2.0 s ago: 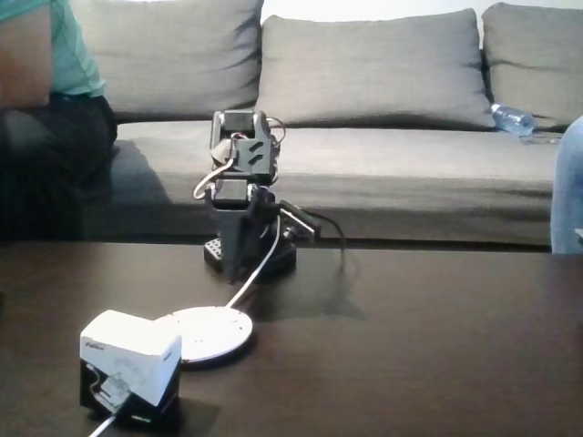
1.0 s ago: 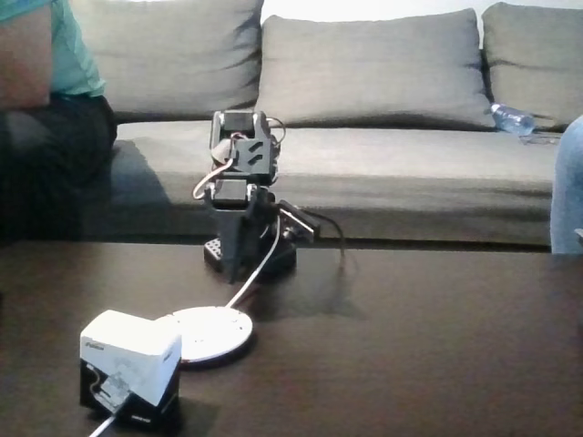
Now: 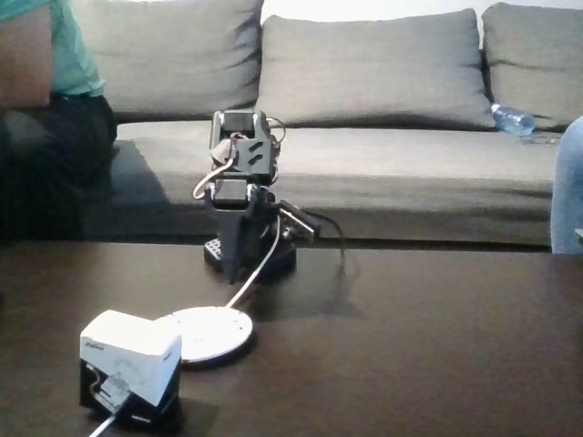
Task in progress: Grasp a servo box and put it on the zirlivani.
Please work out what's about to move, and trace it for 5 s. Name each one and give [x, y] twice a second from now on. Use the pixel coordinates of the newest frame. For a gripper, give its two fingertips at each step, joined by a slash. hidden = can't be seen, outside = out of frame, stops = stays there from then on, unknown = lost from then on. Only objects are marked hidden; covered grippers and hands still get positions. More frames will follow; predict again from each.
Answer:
black and white servo box: [130, 369] [130, 369] [130, 369] [130, 369] [130, 369] [130, 369] [130, 369] [130, 369] [130, 369] [132, 366] [137, 354]
gripper: [230, 284]/[230, 284] [250, 194]/[250, 194] [163, 267]/[163, 267] [98, 279]/[89, 281] [88, 282]/[51, 292] [137, 279]/[109, 297] [148, 277]/[120, 295] [147, 289]/[114, 314] [140, 300]/[100, 329] [135, 336]/[94, 373] [135, 339]/[115, 357]

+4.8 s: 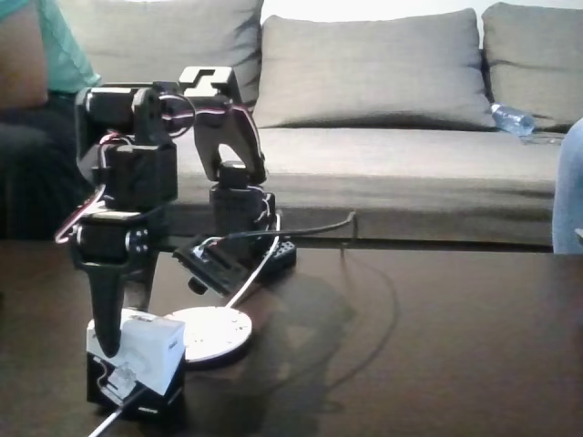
black and white servo box: [136, 362] [139, 342] [145, 308] [159, 263] [178, 261] [186, 277] [187, 288] [180, 296] [176, 302] stops
gripper: [135, 339]/[115, 357] [136, 338]/[116, 356] [155, 277]/[139, 290] [162, 236]/[146, 244] [182, 234]/[168, 246] [182, 259]/[170, 272] [184, 269]/[172, 282] [184, 268]/[165, 289] [189, 239]/[170, 257] [198, 207]/[190, 210] [197, 262]/[197, 262]

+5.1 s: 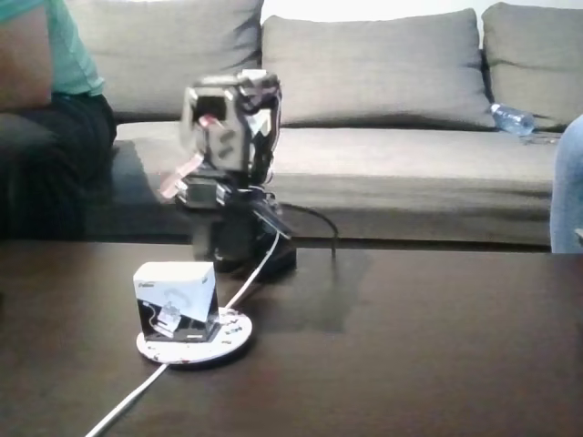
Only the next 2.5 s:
gripper: [202, 276]/[202, 276] [219, 288]/[219, 288] [225, 280]/[225, 280] stops

